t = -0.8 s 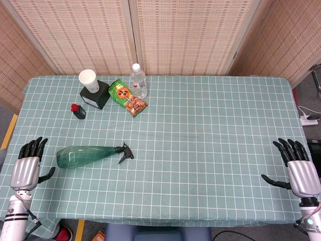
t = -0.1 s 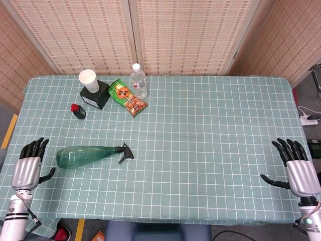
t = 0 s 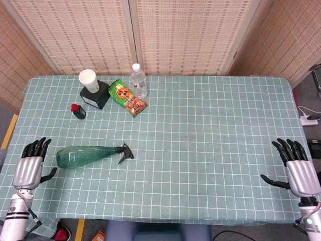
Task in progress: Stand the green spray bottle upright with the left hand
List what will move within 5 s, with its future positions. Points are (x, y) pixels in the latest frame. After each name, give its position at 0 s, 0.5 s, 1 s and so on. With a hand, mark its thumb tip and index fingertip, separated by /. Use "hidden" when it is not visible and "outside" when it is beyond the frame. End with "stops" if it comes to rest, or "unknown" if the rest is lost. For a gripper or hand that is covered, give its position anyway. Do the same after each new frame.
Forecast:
green spray bottle: (88, 156) (88, 156) (88, 156) (88, 156) (88, 156) (88, 156) (88, 156) (88, 156) (88, 156) (87, 154) (100, 147)
left robot hand: (56, 168)/(51, 139) (81, 163)/(82, 134) (100, 159)/(106, 131) (102, 157)/(108, 134) (99, 157)/(103, 135) (101, 158)/(103, 139) (104, 158)/(104, 136) (105, 158)/(104, 139) (106, 158)/(105, 142) (107, 156)/(105, 141) (116, 150)/(113, 133)

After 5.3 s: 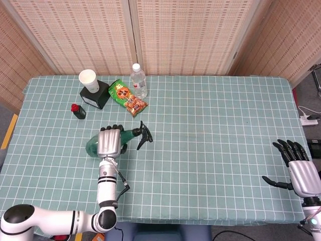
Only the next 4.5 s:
green spray bottle: (114, 141) (115, 124) (100, 116) (101, 130) (111, 136) (115, 136) (113, 136) stops
left robot hand: (126, 144)/(121, 126) (122, 123)/(111, 107) (101, 115)/(84, 100) (104, 130)/(97, 117) (114, 136)/(109, 123) (118, 136)/(112, 118) (117, 136)/(109, 114) (110, 138)/(100, 115) (88, 143)/(78, 118) (70, 147)/(61, 121)
right robot hand: (262, 176)/(273, 143) (263, 175)/(275, 142) (266, 174)/(279, 141) (265, 174)/(279, 142) (265, 174)/(277, 142) (264, 175)/(276, 143) (264, 175)/(275, 144) (262, 175)/(273, 144) (260, 175)/(269, 144) (259, 175)/(268, 144)

